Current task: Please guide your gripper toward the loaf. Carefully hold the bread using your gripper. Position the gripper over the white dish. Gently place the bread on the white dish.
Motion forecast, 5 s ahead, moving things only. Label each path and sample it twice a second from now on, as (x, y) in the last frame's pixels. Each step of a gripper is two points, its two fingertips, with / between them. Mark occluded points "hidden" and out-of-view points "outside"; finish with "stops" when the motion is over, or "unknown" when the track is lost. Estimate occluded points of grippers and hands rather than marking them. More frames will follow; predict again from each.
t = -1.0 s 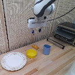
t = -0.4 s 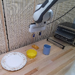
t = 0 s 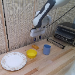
small golden bread loaf: (35, 47) (35, 47) (35, 47) (35, 47) (35, 47) (35, 44) (32, 39) (28, 34) (22, 40) (16, 49) (14, 58)
gripper: (40, 38)/(36, 40) (39, 41)/(35, 43) (39, 44)/(34, 45) (39, 46)/(34, 47) (38, 47)/(34, 48) (37, 45)/(34, 46) (36, 37)/(33, 38) (31, 33)/(27, 34) (23, 37)/(19, 38) (17, 48)/(12, 49) (15, 57)/(9, 59)

